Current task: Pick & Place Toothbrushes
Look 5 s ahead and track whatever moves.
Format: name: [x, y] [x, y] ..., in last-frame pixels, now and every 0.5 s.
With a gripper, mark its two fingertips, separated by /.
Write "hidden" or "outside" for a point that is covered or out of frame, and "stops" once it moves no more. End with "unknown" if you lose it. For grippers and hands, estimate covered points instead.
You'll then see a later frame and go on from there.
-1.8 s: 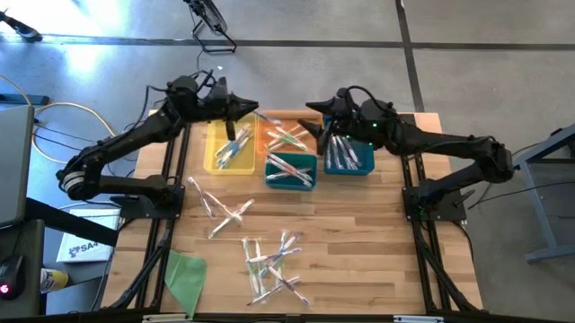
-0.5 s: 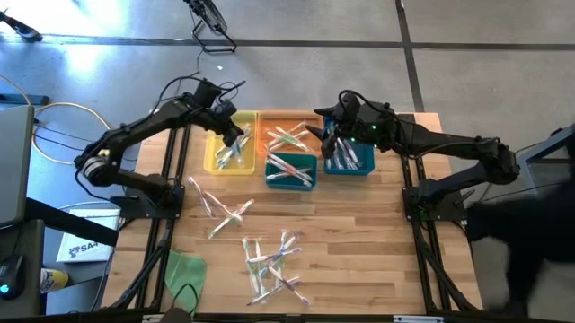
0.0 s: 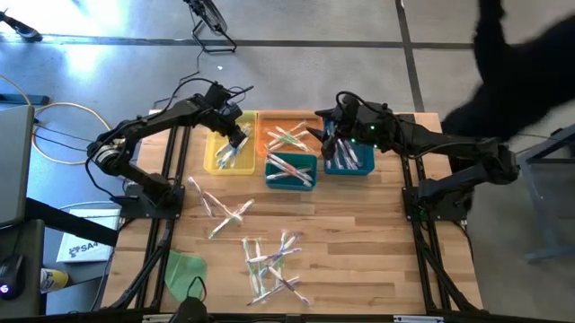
robot's left gripper: [245, 135]/[246, 136] [241, 125]/[247, 131] [247, 116]/[252, 122] [247, 116]/[252, 122] [246, 115]/[252, 122] [255, 115]/[258, 125] [243, 111]/[246, 122] [229, 124]/[232, 136] [235, 150]/[235, 164] [239, 163]/[237, 177] [242, 165]/[240, 179]

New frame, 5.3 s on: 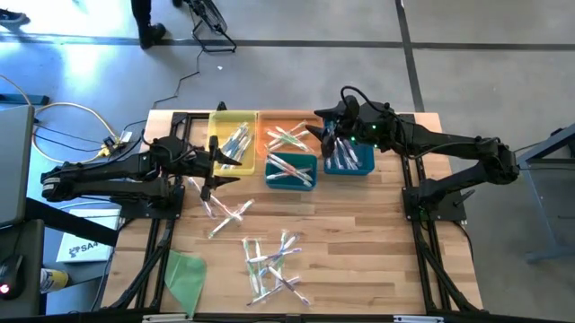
robot's left gripper: [242, 165]/[240, 179] [243, 166]/[241, 179] [243, 164]/[241, 177] [242, 169]/[241, 177] [236, 180]/[240, 182] [249, 191]/[253, 194] [240, 207]/[247, 211] [235, 202]/[241, 208] [235, 190]/[238, 200] [229, 185]/[228, 196] [227, 188]/[223, 199]
robot's right gripper: [307, 126]/[315, 113] [305, 131]/[313, 119] [304, 135]/[311, 122] [304, 135]/[312, 121] [313, 137]/[320, 122] [320, 125]/[329, 112] [325, 115]/[334, 103] [324, 114]/[333, 102] [325, 113]/[334, 100] [333, 101]/[344, 91] [334, 100]/[345, 90]

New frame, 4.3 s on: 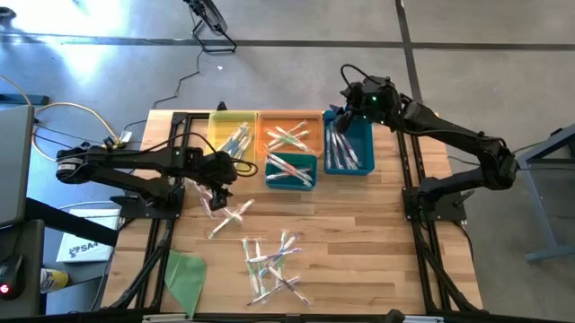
pink wrapped toothbrush: [223, 207] [223, 207] [223, 207] [223, 207] [223, 207] [223, 207] [225, 209] [226, 209] [231, 199] [244, 186] [261, 177]
pink wrapped toothbrush: [201, 197] [201, 197] [201, 197] [201, 197] [201, 197] [201, 197] [204, 199] [197, 216] [190, 228] stops
robot's left gripper: [231, 184]/[232, 195] [226, 187]/[222, 198] [228, 189]/[223, 200] [228, 192]/[224, 203] [226, 200]/[223, 210] [225, 202]/[223, 212] [231, 205]/[228, 215] [233, 209]/[232, 212] [236, 206]/[236, 206] [253, 175]/[252, 176] [268, 160]/[268, 161]
robot's right gripper: [330, 106]/[340, 94] [334, 100]/[345, 90] [334, 100]/[345, 90] [332, 103]/[342, 93] [331, 104]/[341, 94] [330, 105]/[340, 95] [328, 107]/[337, 97] [328, 108]/[337, 97] [328, 108]/[337, 97] [328, 108]/[337, 97] [342, 103]/[351, 92]

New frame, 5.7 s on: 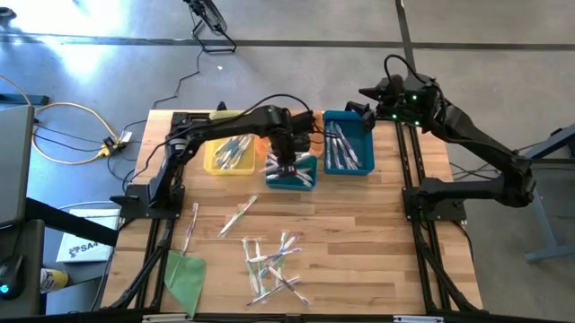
pink wrapped toothbrush: [285, 163] [293, 165] [300, 167] [303, 170] [303, 172] [302, 179] stops
robot's left gripper: [290, 163]/[290, 164] [301, 166]/[301, 166] [306, 164]/[307, 165] [307, 165]/[307, 166] [306, 160]/[308, 168] [309, 158]/[312, 168] [314, 154]/[316, 165] [314, 145]/[315, 157] [311, 152]/[309, 165] [317, 156]/[314, 169] [306, 160]/[304, 173]

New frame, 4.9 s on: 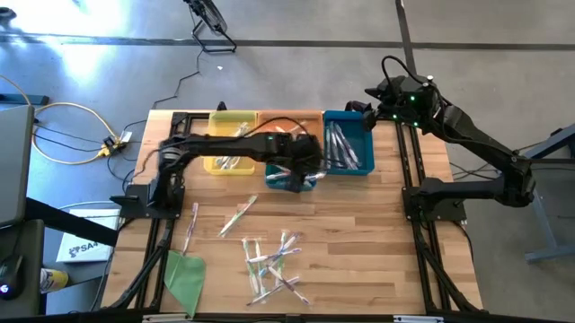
robot's left gripper: [312, 160]/[308, 173] [274, 164]/[274, 177] [252, 185]/[258, 193] [259, 171]/[266, 179] [239, 197]/[247, 205] [232, 214]/[239, 222] [235, 219]/[242, 227] [228, 220]/[235, 228] [226, 222]/[232, 231] [231, 220]/[238, 229] [232, 220]/[238, 228]
robot's right gripper: [353, 102]/[364, 92] [353, 102]/[364, 92] [353, 103]/[364, 92] [353, 103]/[364, 92] [353, 102]/[364, 92] [343, 106]/[353, 97] stops

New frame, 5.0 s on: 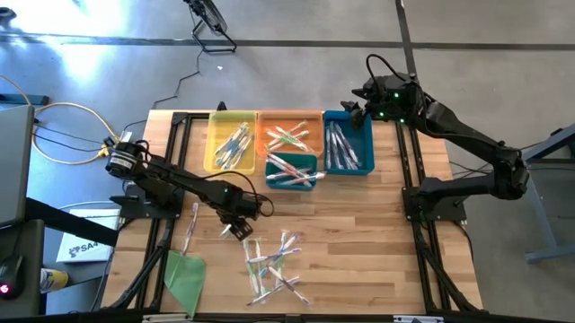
green wrapped toothbrush: [239, 217] [241, 217] [246, 222] [258, 207] [269, 188] [275, 152] [281, 132] [289, 128] [287, 130] [287, 133] [286, 135]
robot's left gripper: [232, 220]/[238, 228] [234, 223]/[235, 225] [237, 229]/[237, 229] [239, 224]/[240, 224] [259, 198]/[259, 199] [264, 164]/[264, 164] [273, 140]/[273, 141] [283, 134]/[284, 135] [281, 133]/[281, 133] [279, 138]/[280, 139] [278, 135]/[281, 142]

